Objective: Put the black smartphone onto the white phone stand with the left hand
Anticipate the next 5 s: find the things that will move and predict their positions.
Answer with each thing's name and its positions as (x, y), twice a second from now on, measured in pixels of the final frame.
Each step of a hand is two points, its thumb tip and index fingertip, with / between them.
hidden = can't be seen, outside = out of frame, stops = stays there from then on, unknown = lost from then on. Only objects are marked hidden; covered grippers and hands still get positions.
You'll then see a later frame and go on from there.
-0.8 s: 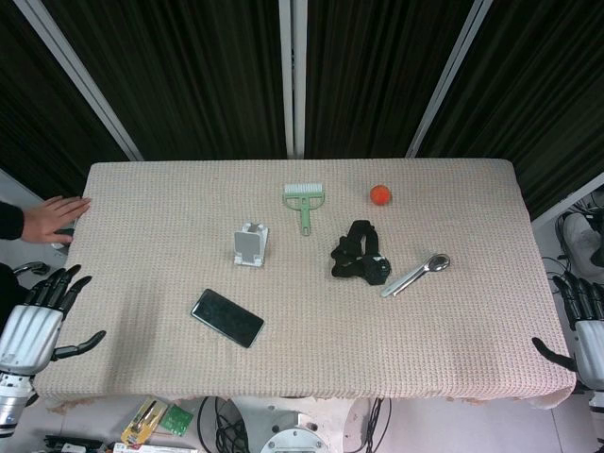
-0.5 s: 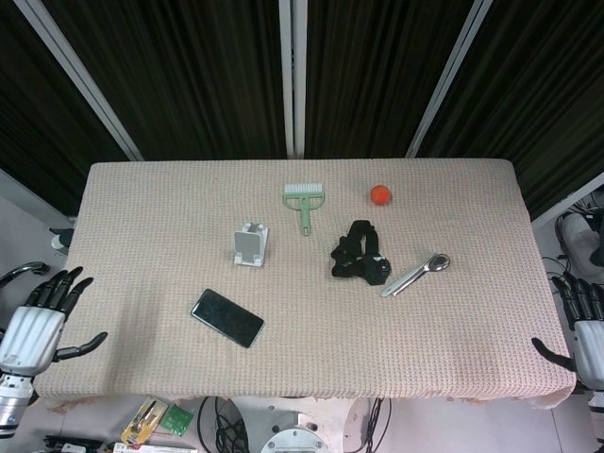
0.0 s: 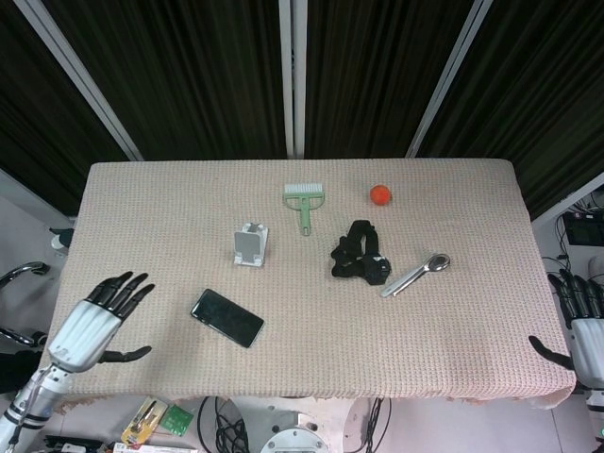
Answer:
black smartphone: (227, 318) (227, 318) (227, 318) (227, 318) (229, 318) (230, 317) (231, 318) (233, 318) (232, 319) (226, 311) (202, 258)
left robot hand: (151, 348)/(155, 285) (192, 331)/(236, 293) (202, 332)/(244, 295) (212, 332)/(254, 293) (212, 330)/(249, 296) (212, 327)/(243, 298) (214, 328)/(242, 300) (216, 328)/(243, 299) (214, 329)/(242, 301) (208, 321)/(239, 294) (192, 269)/(220, 245)
right robot hand: (529, 337)/(549, 275) (552, 340)/(579, 278) (562, 343)/(593, 281) (557, 341)/(587, 280) (558, 341)/(588, 281) (558, 342)/(587, 281) (555, 342)/(583, 281) (555, 343)/(582, 282) (555, 344)/(581, 283) (558, 344)/(585, 282) (559, 342)/(588, 281)

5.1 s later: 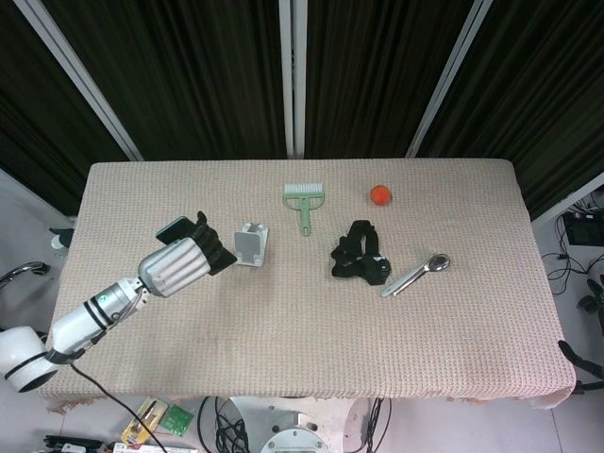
black smartphone: (196, 246) (228, 247) (253, 242) (260, 241) (245, 240) (245, 242) (243, 241) (241, 240) (242, 238) stops
left robot hand: (189, 257)/(216, 234) (213, 247)/(253, 234) (234, 235)/(283, 227) (243, 234)/(290, 227) (228, 233)/(274, 226) (228, 237)/(272, 229) (227, 237)/(270, 227) (224, 236)/(268, 225) (225, 237)/(267, 223) (227, 236)/(263, 222) (225, 229)/(257, 220)
right robot hand: (560, 342)/(589, 280) (567, 344)/(598, 279) (575, 346)/(602, 284) (578, 351)/(602, 288) (569, 349)/(602, 287) (570, 350)/(602, 288) (573, 350)/(602, 288) (572, 349)/(602, 287) (572, 348)/(602, 286) (574, 346)/(602, 284) (577, 344)/(602, 282)

